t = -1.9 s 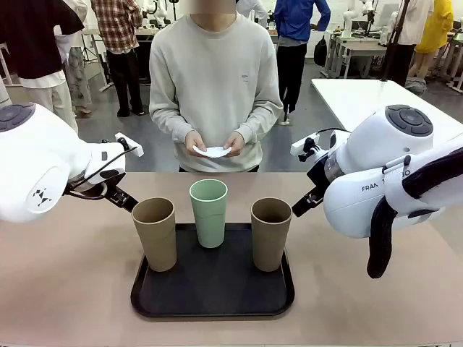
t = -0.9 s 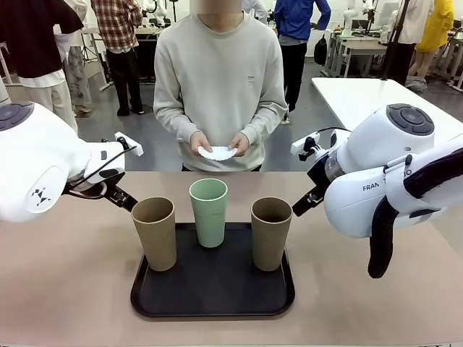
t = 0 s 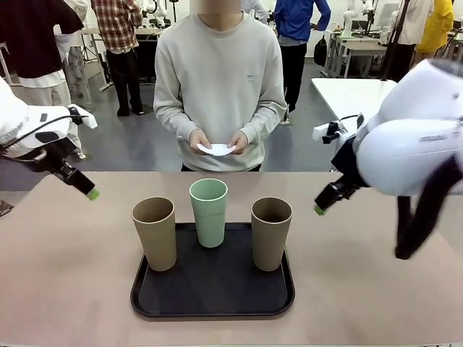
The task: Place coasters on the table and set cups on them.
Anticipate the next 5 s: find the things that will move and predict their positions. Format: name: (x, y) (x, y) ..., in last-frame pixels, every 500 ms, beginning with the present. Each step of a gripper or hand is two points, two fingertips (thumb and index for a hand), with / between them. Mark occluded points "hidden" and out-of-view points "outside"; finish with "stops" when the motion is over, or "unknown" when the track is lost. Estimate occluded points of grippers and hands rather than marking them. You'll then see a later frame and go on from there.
white paper coaster: (219, 150) (218, 149) (218, 149) (218, 149) (218, 149) (218, 150) (219, 150) (245, 158) (287, 171) (344, 195) (363, 206)
hand on the right: (228, 146)/(226, 153) (227, 146)/(226, 152) (229, 146)/(226, 152) (227, 146)/(226, 152) (227, 147)/(226, 152) (227, 147)/(226, 153) (228, 147)/(227, 153) (251, 155)/(253, 160) (290, 168)/(297, 172) (344, 194)/(352, 190) (359, 193)/(376, 190)
robot's left gripper: (95, 195)/(73, 180) (31, 226)/(7, 207) (30, 209)/(8, 199) (10, 151)/(18, 174) outside outside outside stops
robot's right gripper: (342, 195)/(316, 209) (423, 227)/(391, 256) (428, 217)/(393, 233) (451, 205)/(436, 184) outside outside outside stops

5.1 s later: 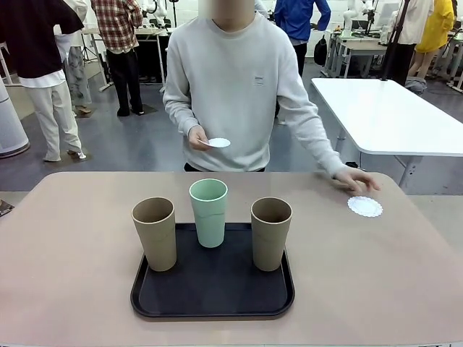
stack of white paper coasters: (215, 143) (207, 145) (198, 148) (195, 150) (203, 151) (210, 150) (211, 148) (212, 146) stops
hand on the left: (208, 143)/(213, 147) (201, 145)/(204, 150) (194, 148)/(196, 152) (190, 150)/(192, 154) (199, 151)/(200, 155) (205, 150)/(205, 155) (206, 148)/(206, 153) (208, 146)/(207, 151) stops
hand on the right: (360, 192)/(379, 189) (299, 175)/(311, 175) (238, 158)/(243, 161) (203, 149)/(203, 153) (211, 149)/(212, 154) (217, 148)/(219, 154) (218, 146)/(219, 152) (218, 145)/(219, 150) (220, 145)/(221, 150) (222, 145)/(221, 151) (224, 145)/(223, 151)
robot's right gripper: outside outside outside outside/(451, 161) (426, 218)/(422, 240) (414, 216)/(413, 242) (411, 217)/(412, 243) (340, 184)/(342, 208) (314, 226)/(331, 251) (323, 234)/(339, 259) (322, 227)/(335, 252)

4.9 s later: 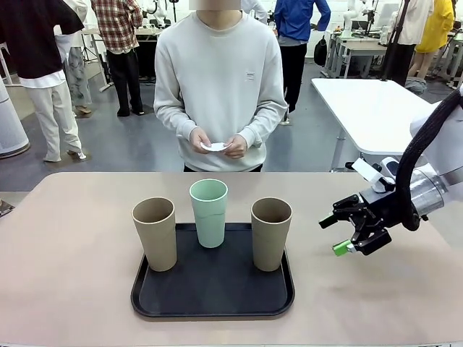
robot's right gripper: (322, 227)/(335, 251) (322, 227)/(335, 251) (308, 216)/(320, 244) (301, 211)/(311, 240) (290, 221)/(299, 247) (288, 223)/(297, 249) (278, 226)/(288, 253) (268, 228)/(279, 254) (263, 228)/(274, 253) (257, 226)/(267, 251) (254, 238)/(256, 244)

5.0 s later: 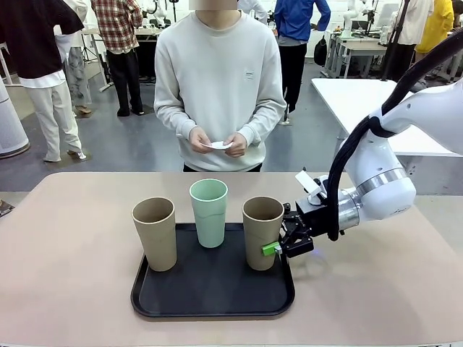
brown plastic cup: (262, 232) (275, 221) (303, 167) (310, 156) (327, 148) (371, 132) (388, 130) (398, 132) (407, 134) (391, 151) (385, 159)
robot's right gripper: (254, 238)/(256, 244) (267, 220)/(274, 240) (299, 158)/(304, 176) (303, 154)/(307, 171) (315, 151)/(319, 167) (366, 131)/(366, 142) (402, 129)/(399, 139) (408, 129)/(404, 139) (401, 135)/(399, 144) (381, 152)/(382, 160) (379, 162)/(382, 170)

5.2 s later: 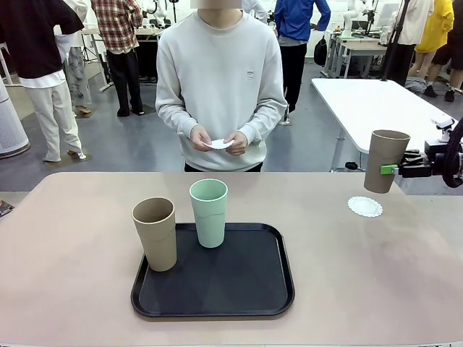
brown plastic cup: (386, 160) (383, 164) (379, 173) (377, 179) stops
robot's right gripper: (379, 161)/(382, 169) (377, 162)/(380, 173) (372, 171)/(374, 184) (370, 178)/(373, 191) (368, 180)/(371, 193) (368, 180)/(372, 193) (369, 183)/(372, 196) (372, 188)/(375, 201) (384, 191)/(387, 204) (412, 193)/(408, 203) (412, 171)/(401, 185)

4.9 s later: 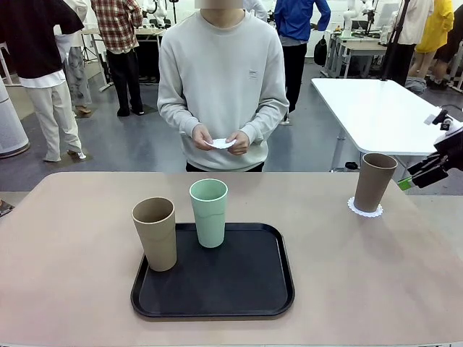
robot's right gripper: (411, 174)/(402, 187) (414, 177)/(400, 190) (413, 180)/(398, 192) (413, 179)/(399, 191) (412, 179)/(398, 191) (462, 194)/(437, 208) outside/(462, 213) outside outside outside outside

